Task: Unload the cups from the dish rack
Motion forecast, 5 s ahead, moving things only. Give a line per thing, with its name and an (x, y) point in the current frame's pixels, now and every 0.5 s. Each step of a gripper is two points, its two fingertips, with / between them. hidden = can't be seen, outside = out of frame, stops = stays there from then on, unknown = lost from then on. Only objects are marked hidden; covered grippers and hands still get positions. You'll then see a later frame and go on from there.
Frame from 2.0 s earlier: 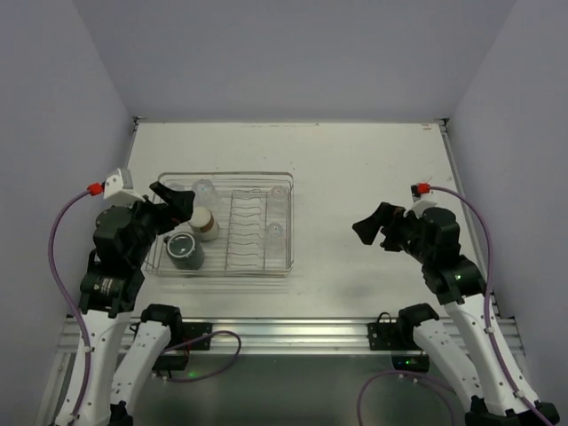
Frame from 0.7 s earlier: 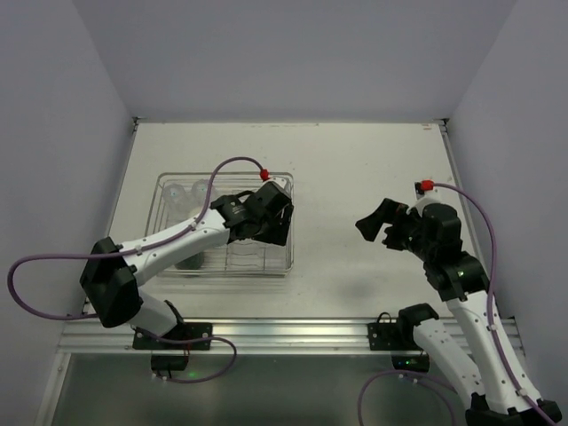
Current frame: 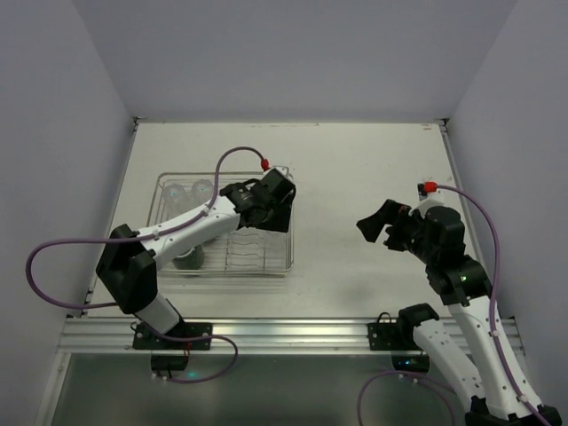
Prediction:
small clear glass: (275, 238) (275, 238) (275, 238) (275, 238) (286, 205) (303, 217) (315, 221) (318, 217) (323, 210) (366, 185) (409, 185)
robot's left gripper: (264, 223)/(285, 227) (266, 226)/(286, 229) (267, 230)/(284, 232) (267, 229)/(282, 231) (272, 196)/(289, 199) (288, 218)/(301, 221) (300, 213)/(311, 216) (306, 215)/(315, 217) (293, 209)/(315, 213) (259, 183)/(292, 182) (249, 181)/(282, 180)
robot's right gripper: (359, 221)/(385, 228) (359, 221)/(384, 228) (358, 222)/(384, 228) (357, 222)/(383, 229) (340, 220)/(361, 226) (326, 218)/(328, 222) (328, 219)/(325, 221) (327, 220)/(325, 221) (327, 216)/(326, 216) (362, 164)/(362, 164) (406, 188)/(406, 188)

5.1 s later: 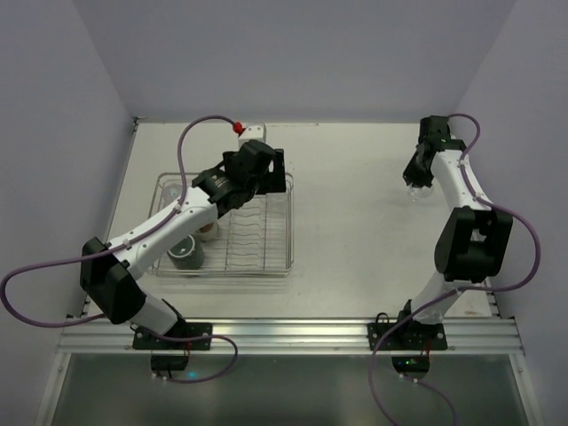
small clear glass: (420, 189) (417, 188) (414, 190) (412, 191) stops
robot's left gripper: (248, 179)/(281, 178) (252, 185)/(284, 186) (252, 183)/(284, 184) (251, 183)/(282, 184) (251, 188)/(282, 189) (255, 193)/(284, 195) (260, 190)/(289, 192) (264, 191)/(289, 192) (268, 195)/(286, 196) (269, 194)/(284, 195) (269, 181)/(285, 182)
robot's right gripper: (411, 185)/(411, 185) (408, 183)/(408, 183) (407, 185)/(407, 185) (405, 185)/(408, 187) (399, 187)/(408, 191) (396, 180)/(405, 184) (394, 184)/(403, 188) (394, 185)/(403, 188) (392, 185)/(401, 189) (387, 181)/(396, 185) (366, 177)/(376, 181)

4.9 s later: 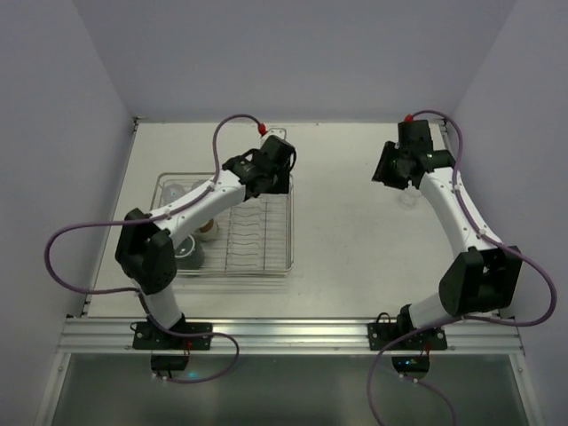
small clear glass: (277, 190) (291, 200) (303, 200) (308, 197) (306, 195) (310, 194) (311, 191) (320, 183) (367, 174) (416, 177) (421, 179)
robot's left gripper: (268, 185)/(284, 185) (277, 189)/(290, 191) (295, 194)/(304, 199) (299, 192)/(308, 197) (296, 190)/(305, 195) (301, 189)/(309, 194) (298, 187)/(314, 197) (266, 182)/(291, 189) (244, 185)/(274, 185) (245, 190)/(275, 191) (247, 191)/(276, 192)
robot's right gripper: (374, 179)/(384, 183) (334, 184)/(340, 188) (324, 184)/(323, 190) (321, 188)/(319, 196) (322, 187)/(320, 195) (317, 193)/(315, 196) (314, 191)/(313, 192) (314, 180)/(314, 180) (372, 155)/(373, 155) (408, 174)/(408, 174) (413, 174)/(414, 174)

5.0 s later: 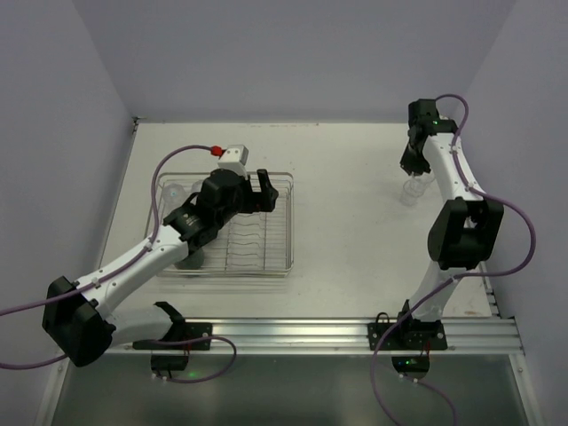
robot's left gripper: (247, 191)/(276, 192) (247, 189)/(276, 190) (246, 191)/(275, 192) (244, 191)/(273, 192) (229, 191)/(259, 190) (205, 198)/(237, 194) (188, 188)/(221, 184) (188, 182)/(219, 180) (187, 186)/(216, 184) (190, 190)/(217, 189) (192, 192)/(218, 191)
robot's right gripper: (414, 174)/(414, 174) (413, 178)/(414, 178) (410, 178)/(410, 178) (409, 179)/(409, 179) (407, 179)/(410, 180) (403, 179)/(408, 181) (332, 189)/(344, 190) (313, 207)/(324, 206) stops

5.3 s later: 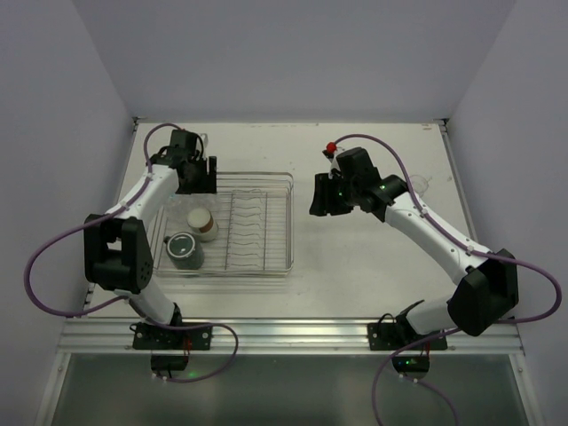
large clear tumbler: (206, 196) (207, 189) (216, 178) (243, 173) (262, 177) (267, 180) (269, 179) (270, 179) (294, 179) (365, 184) (378, 186)
robot's left gripper: (195, 192)/(215, 192) (192, 192)/(213, 191) (199, 174)/(222, 174) (226, 165)/(244, 169) (247, 173)/(260, 181) (250, 174)/(262, 183) (253, 176)/(264, 185) (256, 178)/(267, 187) (220, 158)/(247, 159) (203, 177)/(233, 170) (199, 178)/(229, 172)
robot's right gripper: (311, 211)/(322, 210) (310, 212)/(321, 211) (301, 209)/(311, 208) (283, 197)/(288, 200) (293, 183)/(292, 191) (294, 181)/(291, 189) (283, 174)/(280, 181) (278, 174)/(278, 174) (297, 173)/(297, 174) (357, 181)/(358, 181) (370, 181)/(370, 181)

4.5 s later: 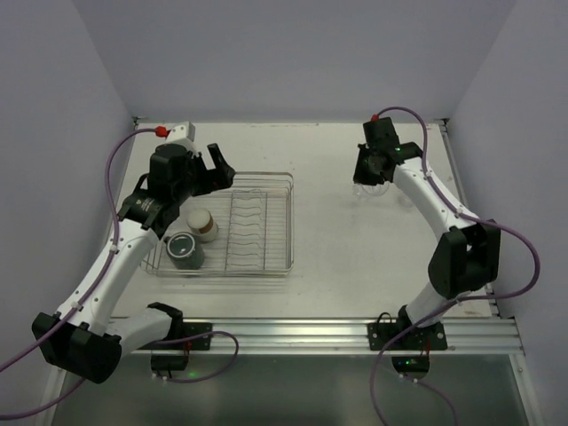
robot's left gripper: (203, 177)/(233, 170) (198, 178)/(229, 172) (188, 181)/(220, 174) (184, 185)/(216, 177) (174, 188)/(206, 179) (154, 203)/(186, 191) (154, 215)/(184, 203) (154, 211)/(183, 198) (158, 207)/(186, 194) (163, 203)/(189, 190) (166, 199)/(184, 190)
robot's right gripper: (357, 181)/(358, 181) (370, 181)/(370, 181) (370, 185)/(370, 185) (368, 187)/(369, 187) (363, 187)/(371, 188) (340, 172)/(360, 173) (333, 195)/(353, 195) stops

